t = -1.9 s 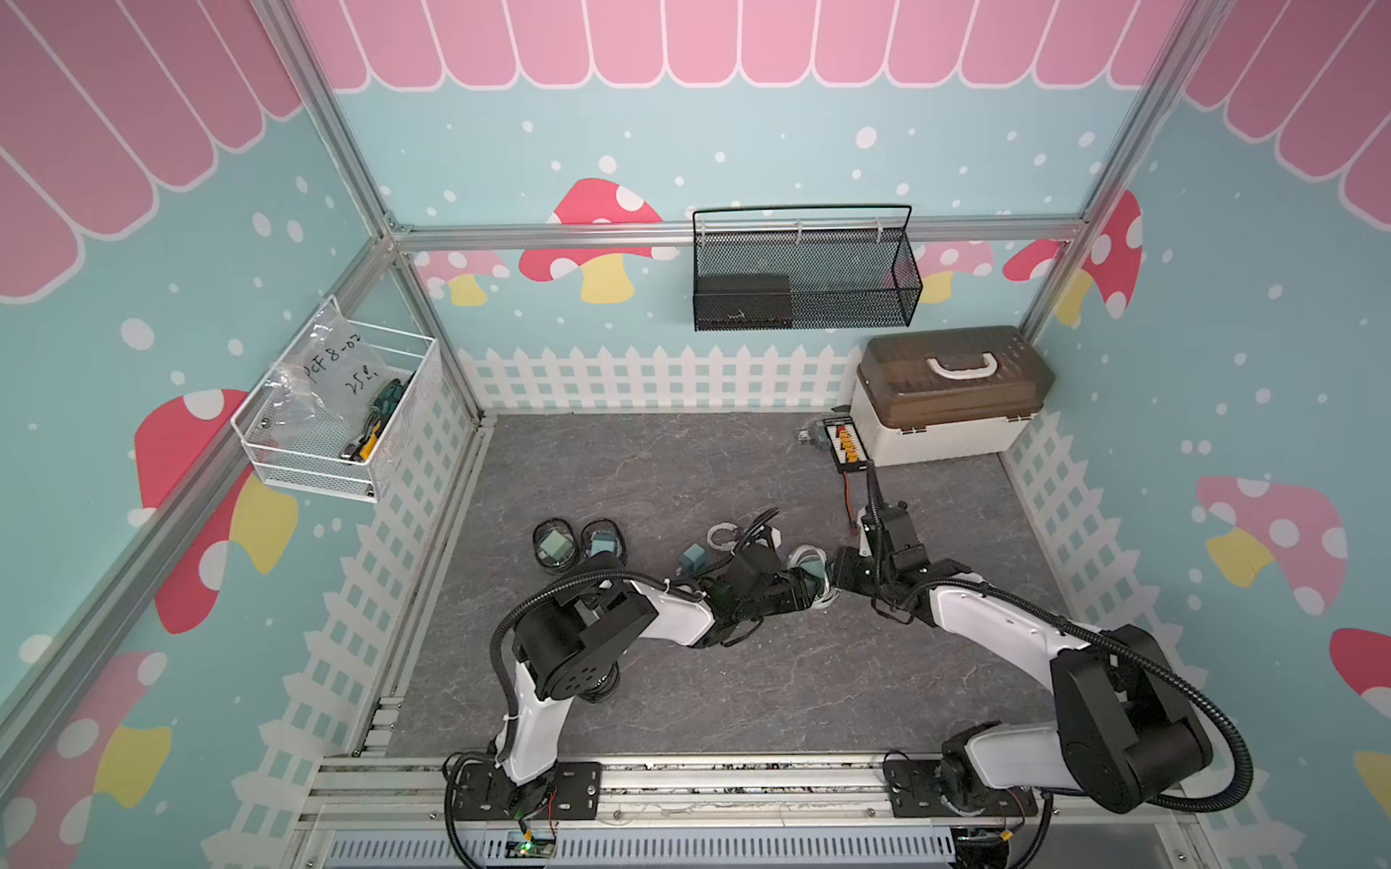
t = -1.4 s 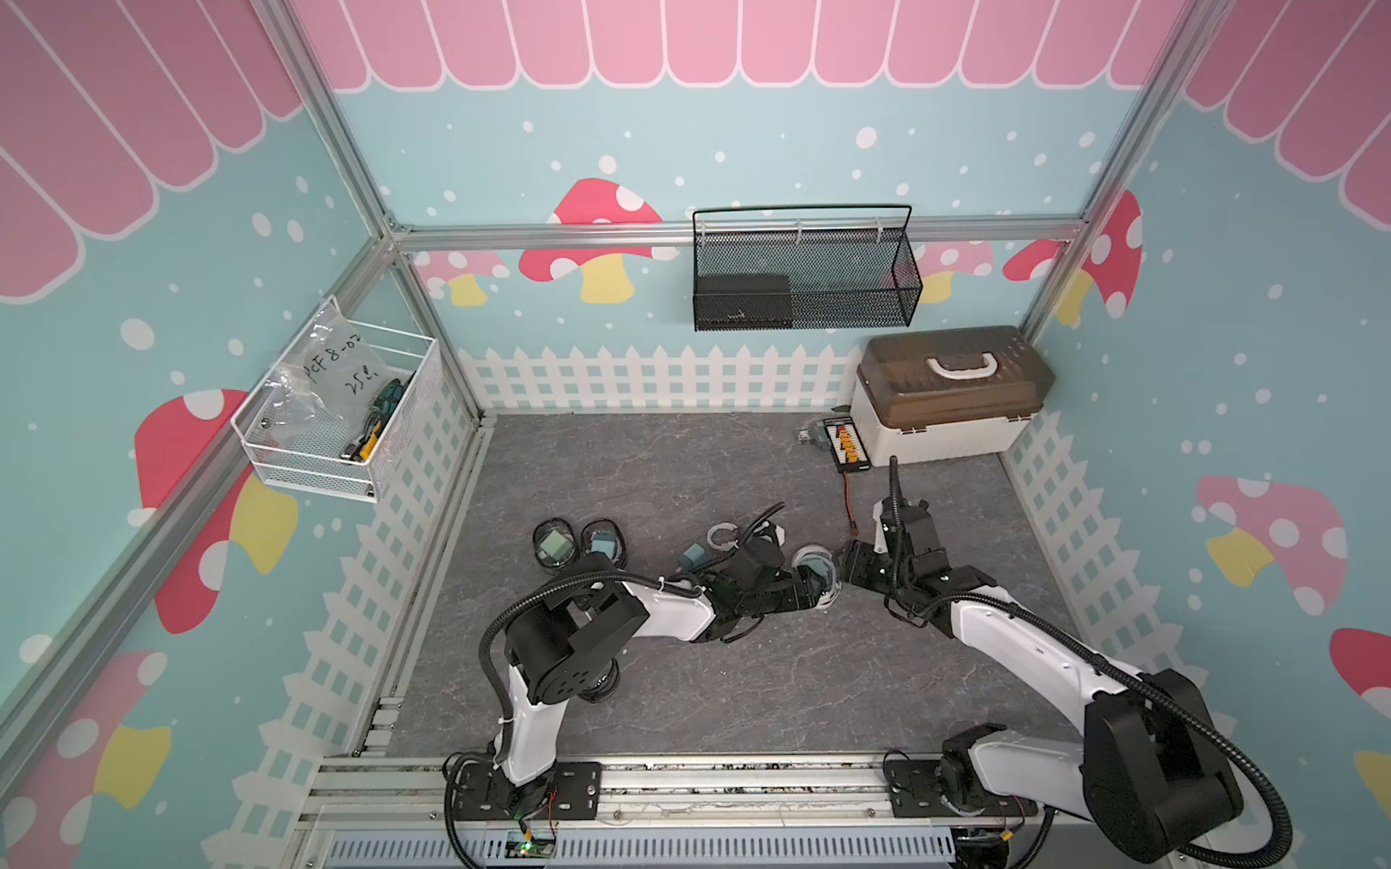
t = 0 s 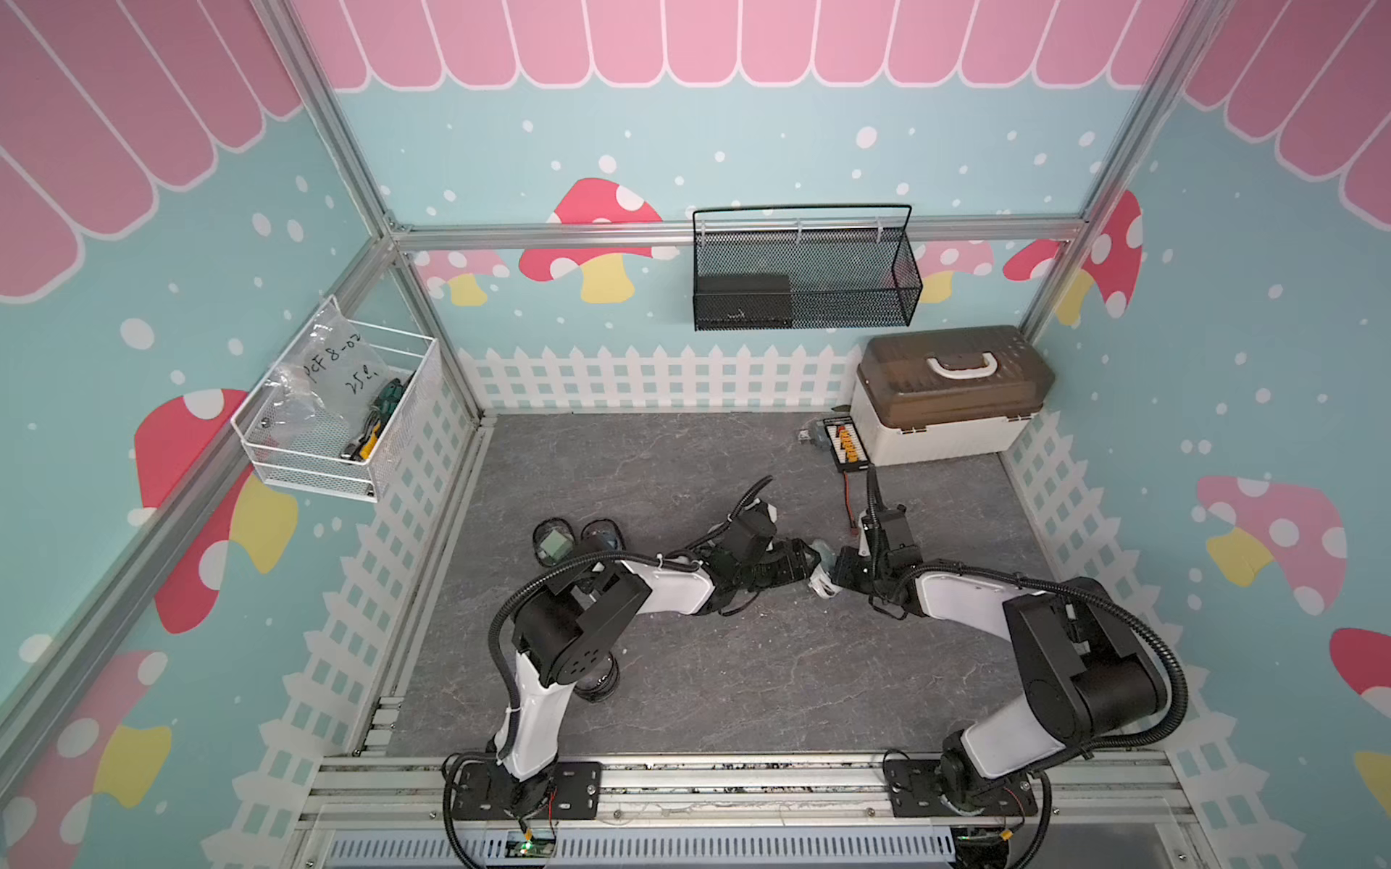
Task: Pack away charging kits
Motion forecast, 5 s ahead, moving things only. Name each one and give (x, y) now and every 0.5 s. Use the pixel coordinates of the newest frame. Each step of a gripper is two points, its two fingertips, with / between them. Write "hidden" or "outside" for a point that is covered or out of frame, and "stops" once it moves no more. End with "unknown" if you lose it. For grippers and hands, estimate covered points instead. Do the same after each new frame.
teal charger with coiled white cable: (822, 569) (820, 570) (815, 571) (811, 574) (809, 573) (809, 569) (809, 571) (809, 569) (803, 568) (798, 567) (776, 498)
robot's left gripper: (788, 567)/(819, 558) (786, 571)/(816, 557) (781, 571)/(816, 553) (791, 562)/(822, 553) (790, 565)/(825, 557) (770, 569)/(805, 558) (792, 562)/(822, 549) (804, 559)/(826, 547) (811, 558)/(822, 551) (802, 562)/(813, 556) (781, 484)/(794, 486)
robot's right gripper: (838, 569)/(839, 569) (837, 569)/(838, 570) (835, 569)/(836, 570) (831, 568)/(832, 568) (829, 565)/(830, 566) (825, 561)/(826, 561) (823, 558)/(824, 559) (822, 557)/(822, 557) (821, 557)/(822, 557) (824, 547)/(834, 549) (806, 525)/(835, 521)

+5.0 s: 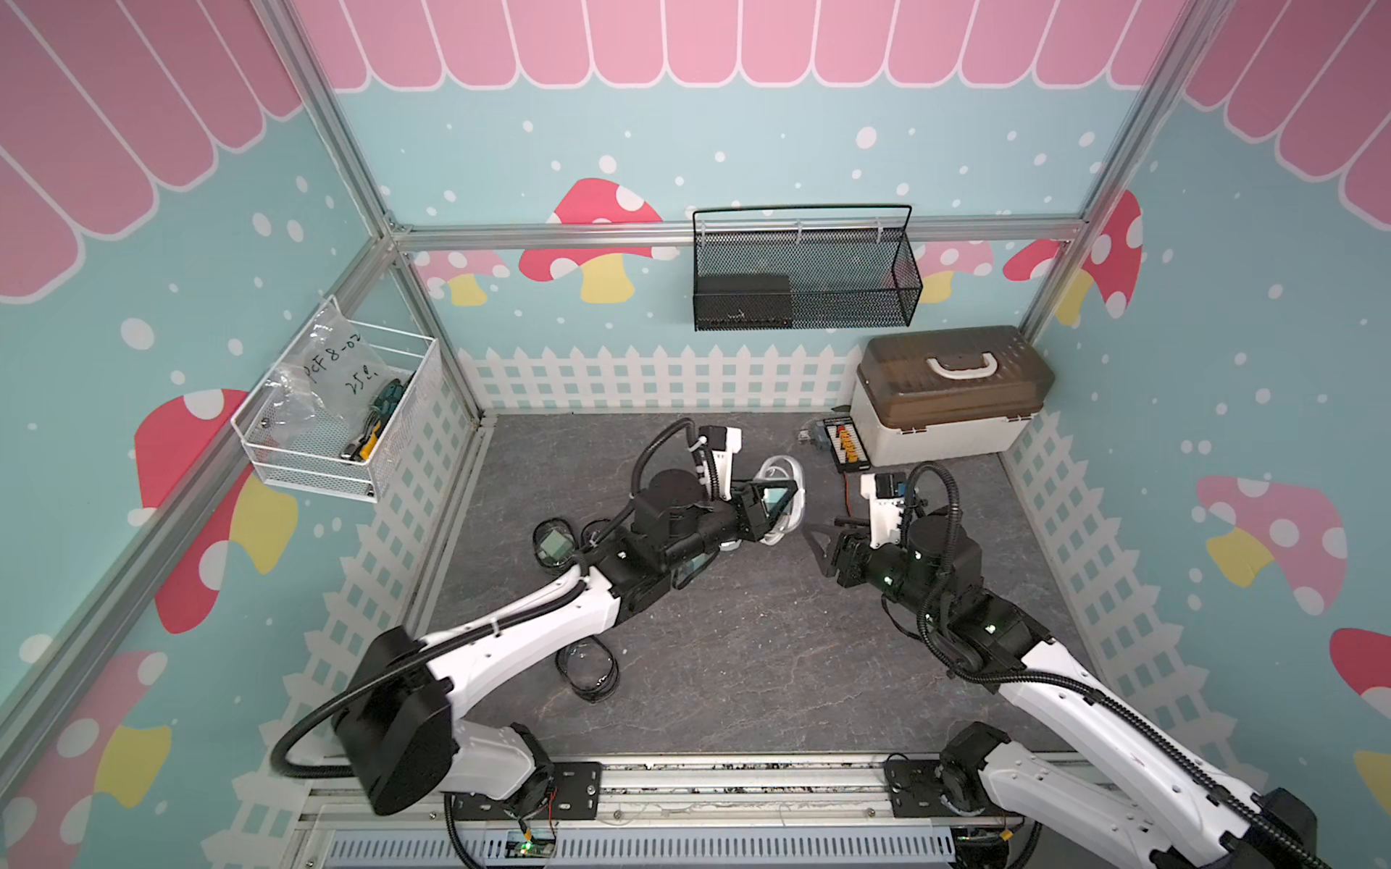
teal charger with coiled white cable: (776, 498) (717, 493) (713, 489) (715, 484) (713, 484) (706, 481) (679, 476) (662, 478) (683, 495) (694, 506) (693, 507)
robot's left gripper: (781, 484)/(794, 486) (723, 470)/(738, 486) (718, 465)/(734, 483) (718, 462)/(735, 479) (716, 464)/(733, 480) (711, 462)/(727, 478) (695, 463)/(711, 475) (659, 453)/(672, 463) (682, 472)/(693, 486) (702, 484)/(711, 501) (700, 485)/(708, 502)
robot's right gripper: (806, 525)/(835, 521) (738, 581)/(752, 557) (697, 571)/(707, 553) (690, 548)/(701, 533) (687, 542)/(697, 529) (689, 533)/(695, 525) (694, 531)/(695, 530) (722, 530)/(724, 528) (750, 532)/(787, 484) (710, 538)/(728, 496) (703, 528)/(708, 508)

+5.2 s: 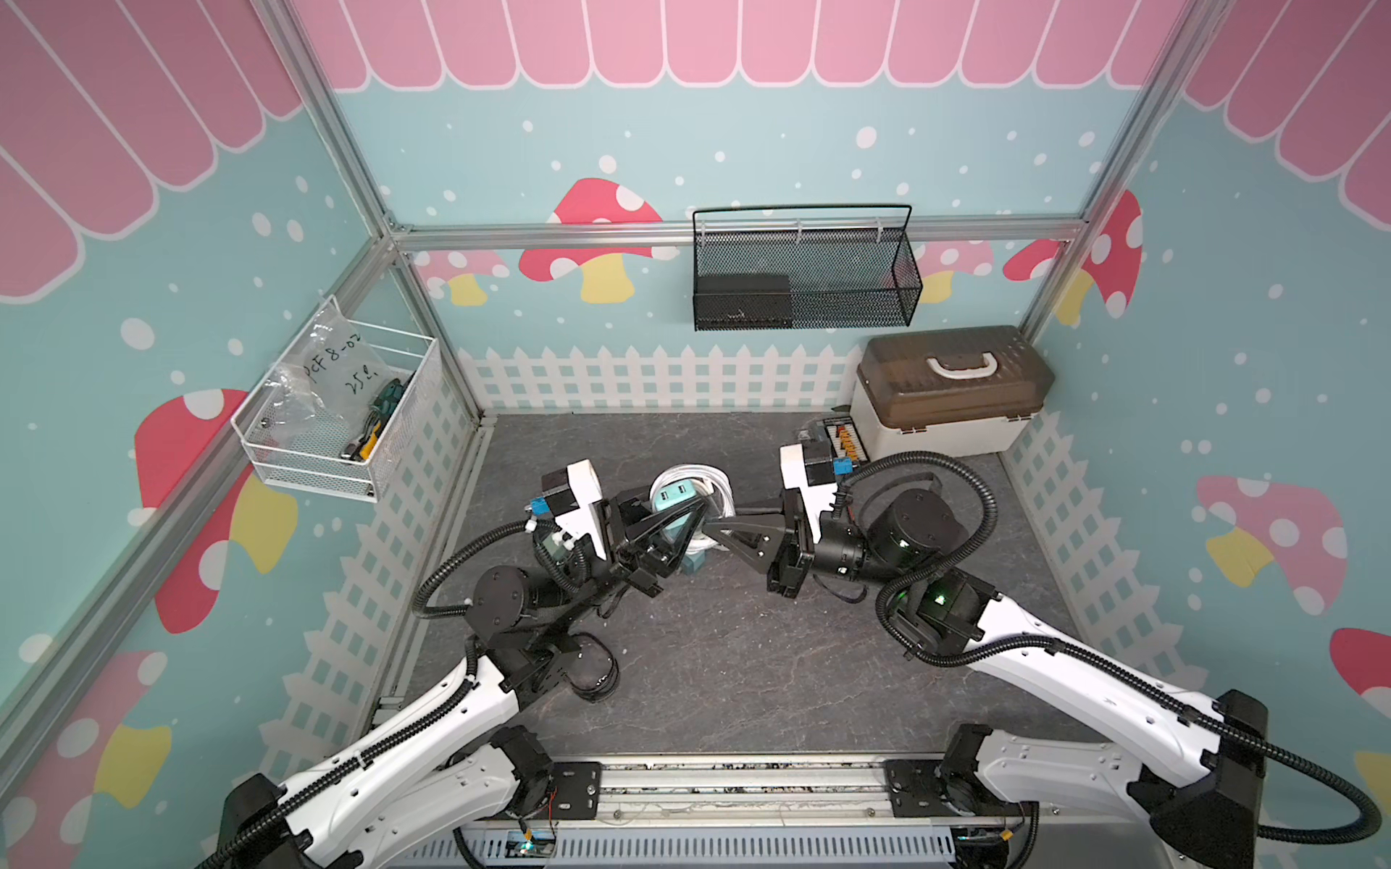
teal charger with coiled white cable: (691, 506) (687, 504) (688, 516) (695, 514) (697, 508) (692, 500) (677, 482) (671, 473) (666, 471) (661, 472) (653, 480)
robot's left gripper: (697, 482)/(704, 500) (697, 480)/(709, 506) (705, 495)/(717, 514) (701, 496)/(713, 517) (703, 481)/(717, 504) (712, 476)/(722, 488) (690, 456)/(702, 468) (683, 445)/(696, 456) (680, 443)/(693, 454) (673, 441)/(686, 451) (664, 453)/(677, 463)
robot's right gripper: (705, 522)/(705, 520) (705, 513)/(706, 510) (710, 523)/(710, 520) (719, 521)/(719, 519) (717, 508)/(717, 507) (716, 511)/(718, 503) (714, 551)/(731, 517) (666, 543)/(681, 519) (662, 528)/(674, 510) stops

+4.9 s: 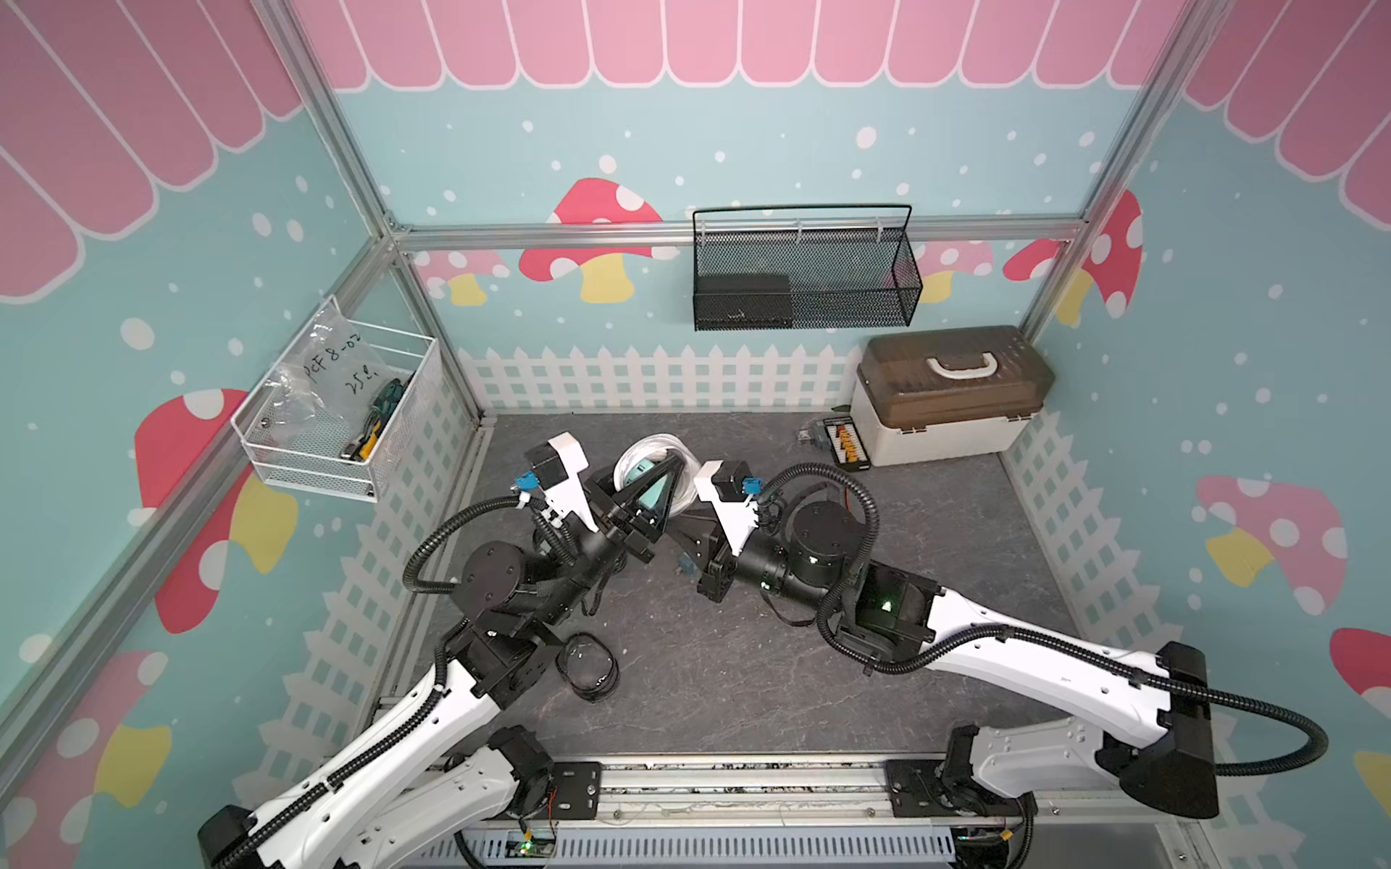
teal charger with coiled white cable: (654, 478) (650, 487) (658, 495) (676, 489) (676, 479) (676, 500) (684, 502) (719, 484) (728, 470) (725, 472) (719, 488)
robot's left gripper: (665, 449)/(679, 459) (660, 457)/(673, 467) (670, 465)/(681, 475) (688, 457)/(706, 478) (692, 446)/(701, 454) (694, 473)/(703, 482) (706, 478)/(716, 487) (745, 463)/(756, 472) (749, 455)/(764, 465) (748, 461)/(758, 466) (744, 474)/(753, 480)
robot's right gripper: (661, 517)/(662, 516) (678, 512)/(679, 510) (692, 515)/(693, 514) (705, 491)/(707, 490) (703, 492)/(704, 491) (721, 502)/(722, 501) (726, 501)/(728, 499) (746, 495)/(747, 493) (730, 492)/(731, 491) (744, 501)/(745, 500) (755, 498)/(756, 497)

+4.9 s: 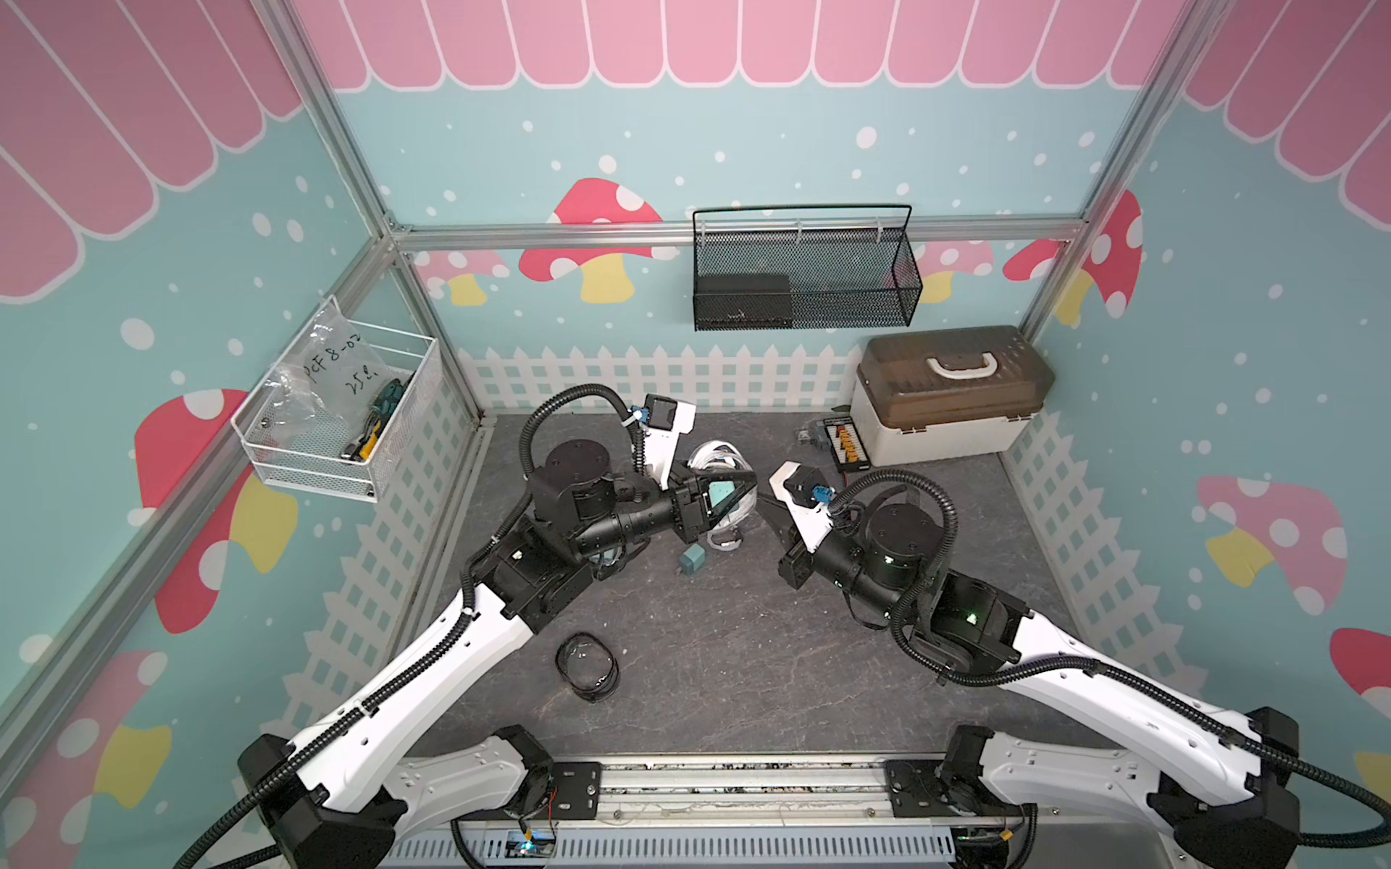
teal charger with coiled white cable: (719, 487) (717, 495) (726, 484) (723, 488) (720, 496) (722, 500) (750, 479) (737, 452) (720, 446) (711, 431) (698, 429)
robot's left gripper: (744, 473)/(754, 479) (741, 481)/(751, 488) (756, 470)/(770, 482) (752, 471)/(760, 477) (745, 479)/(753, 486) (751, 486)/(758, 494) (769, 477)/(780, 499) (775, 446)/(774, 462) (746, 435)/(737, 453) (731, 424)/(720, 437) (732, 422)/(728, 423)
robot's right gripper: (755, 498)/(756, 497) (753, 505)/(755, 503) (753, 494)/(754, 493) (758, 493)/(759, 491) (766, 490)/(767, 488) (758, 468)/(759, 466) (789, 451)/(791, 449) (767, 434)/(768, 433) (760, 419)/(762, 418) (753, 404)/(754, 403) (744, 406)/(745, 405)

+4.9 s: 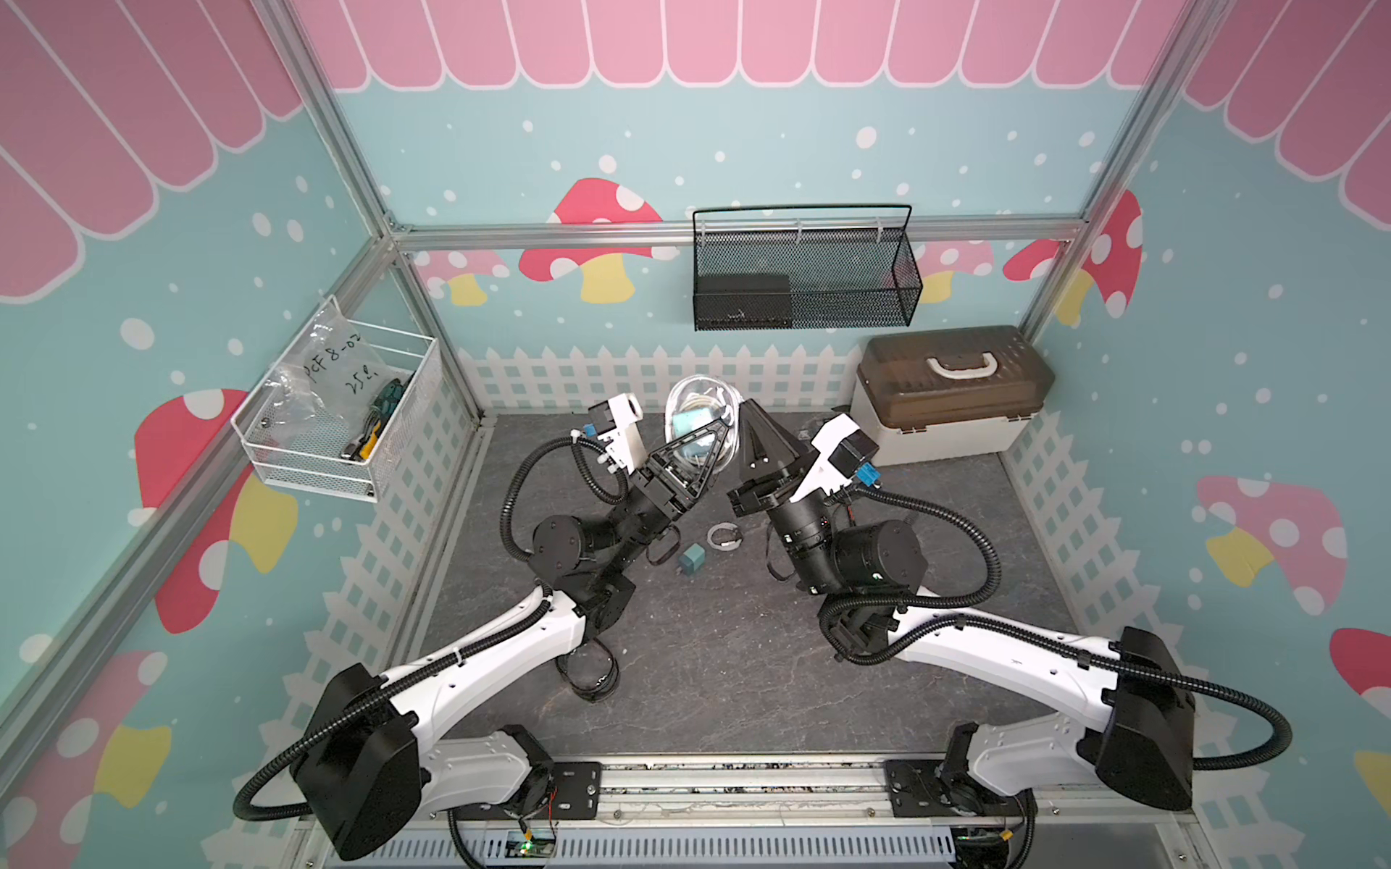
teal charger with coiled white cable: (702, 426) (675, 446) (680, 463) (698, 460) stops
robot's left gripper: (732, 421)/(724, 425) (698, 430)/(698, 432) (700, 464)/(706, 472) (721, 473)/(731, 480) (717, 474)/(727, 482) (711, 474)/(722, 481) stops
robot's right gripper: (743, 405)/(745, 404) (777, 403)/(778, 402) (738, 449)/(762, 424) (718, 477)/(743, 448) (727, 461)/(739, 450) (724, 465)/(743, 446) (721, 477)/(739, 455) (710, 477)/(731, 451) (711, 466)/(728, 448) (718, 454)/(719, 452) (725, 453)/(727, 452)

